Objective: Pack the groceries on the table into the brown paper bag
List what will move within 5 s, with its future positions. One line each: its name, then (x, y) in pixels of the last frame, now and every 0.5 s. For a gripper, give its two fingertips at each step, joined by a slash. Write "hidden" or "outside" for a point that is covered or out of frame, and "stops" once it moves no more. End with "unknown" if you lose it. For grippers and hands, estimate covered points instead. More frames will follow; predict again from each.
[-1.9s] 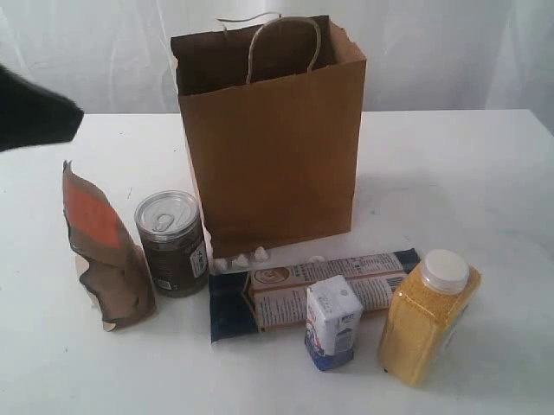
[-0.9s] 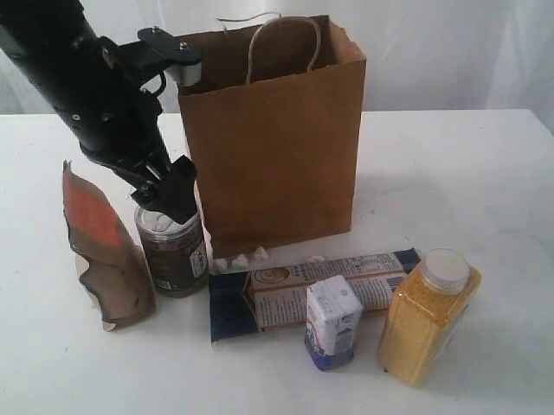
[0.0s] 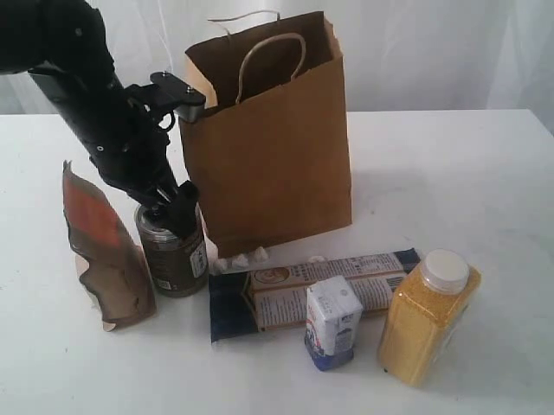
dark can with silver lid: (171, 245) (171, 245) (171, 245) (171, 245) (171, 245) (170, 244) (165, 243) (151, 214) (99, 76) (135, 51) (172, 25)
robot's left gripper: (145, 188)/(200, 226) (130, 148)/(190, 189) (94, 140)/(150, 196) (118, 167)/(169, 224) (148, 185)/(195, 235) (156, 199)/(201, 247) (160, 208)/(196, 247) (118, 181)/(159, 225) (58, 21)/(121, 74) outside outside

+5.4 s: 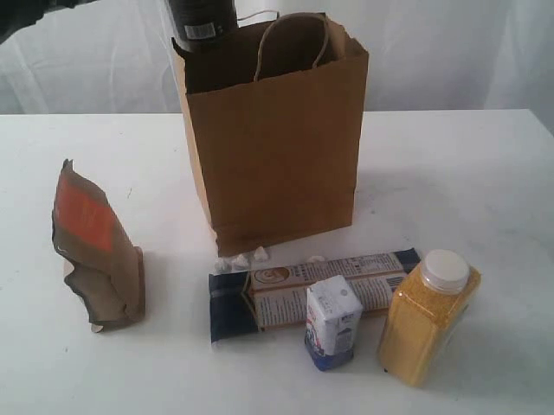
dark can with silver lid: (201, 5) (220, 39) (236, 59) (240, 70) (242, 76) stops
robot's left gripper: outside outside (221, 27)/(276, 35) (227, 16)/(294, 19) outside outside outside outside outside (57, 36)/(61, 36) outside
robot's right gripper: outside outside outside outside outside outside outside outside outside outside (440, 215)/(510, 233)

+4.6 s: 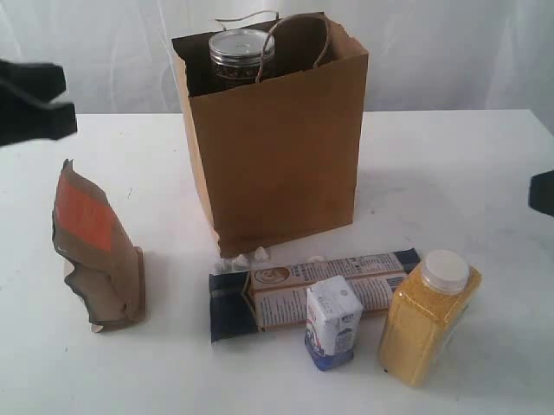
yellow bottle with white cap: (428, 317) (428, 317) (428, 317) (428, 317) (437, 326) (469, 320) (464, 98) (398, 0) (346, 19) (320, 49) (319, 59)
robot's left gripper: (55, 75)/(60, 75) outside outside outside outside outside (2, 129)/(5, 129) (16, 136)/(20, 137) (16, 136)/(20, 137) (17, 137)/(21, 137) (23, 140)/(26, 141)
robot's right gripper: (531, 194)/outside (435, 226)/(506, 245) (434, 228)/(505, 262) (405, 255)/(477, 292) (393, 289)/(465, 322) (437, 292)/(494, 304) (438, 73)/(495, 72) outside outside (292, 41)/(330, 25) (302, 50)/(339, 36)

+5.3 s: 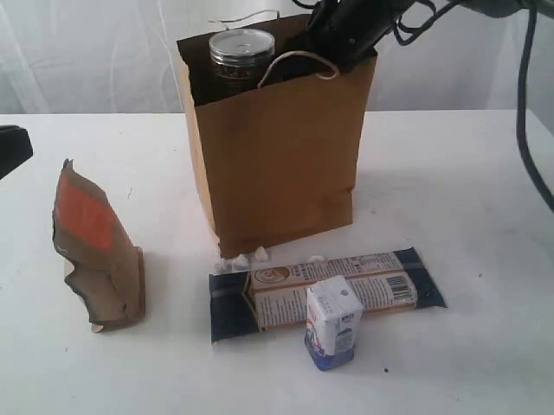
small white and blue carton: (333, 322) (333, 322) (333, 322) (333, 322) (333, 322) (333, 322) (333, 322) (335, 321) (337, 304) (338, 283) (340, 289)
robot's left gripper: (23, 140)/(26, 141) (24, 141)/(27, 142) (23, 140)/(27, 141) (23, 140)/(27, 141) (23, 140)/(27, 141) (27, 142)/(30, 143) (31, 145)/(35, 146) (33, 146)/(36, 147) (33, 146)/(37, 148) (31, 233)/(35, 235) (8, 318)/(11, 321)
robot's right gripper: (289, 83)/(324, 70) (280, 53)/(326, 36) (292, 11)/outside outside outside (381, 287)/(443, 257) (312, 323)/(365, 290) (311, 337)/(356, 309) (318, 323)/(348, 303) (319, 291)/(351, 270) (322, 296)/(354, 274)

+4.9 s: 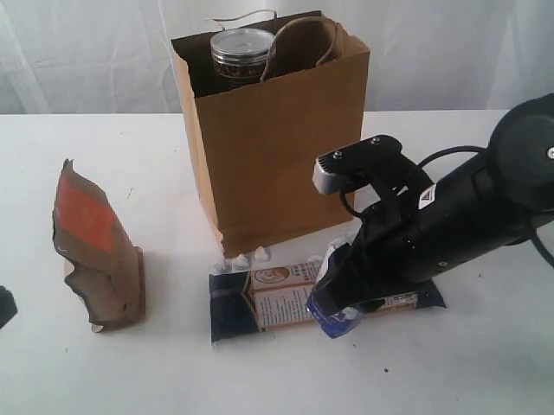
small white and blue carton: (340, 289) (342, 291) (343, 293) (350, 304) (361, 322) (373, 341) (375, 345) (373, 342) (378, 257) (387, 119) (380, 19)
robot's left gripper: (10, 303)/(13, 305) outside outside outside outside outside outside outside stops
robot's right gripper: (322, 296)/(353, 274) (323, 301)/(355, 279) (325, 302)/(356, 279) (325, 300)/(357, 277) (336, 318)/(367, 293) (354, 359)/(384, 333) (354, 358)/(384, 331) (353, 355)/(383, 329) (352, 352)/(382, 326) (363, 147)/(402, 118) outside

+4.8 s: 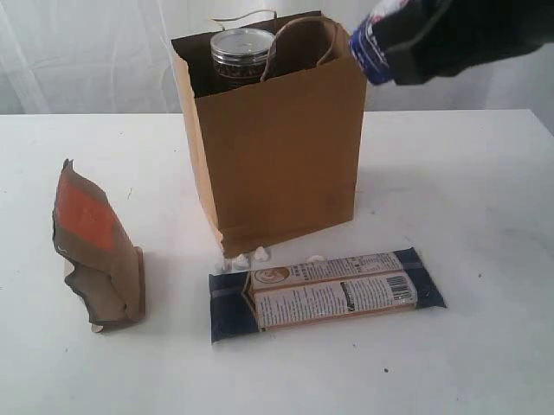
small white and blue carton: (392, 36) (363, 1) (338, 6) (316, 34) hidden hidden hidden hidden hidden hidden hidden
robot's right gripper: (379, 30)/outside outside outside (300, 24)/(334, 4) (297, 39)/(332, 19) (290, 25)/(336, 0) (302, 7)/outside outside (537, 33)/outside (475, 234)/(538, 204) (363, 236)/(397, 225)

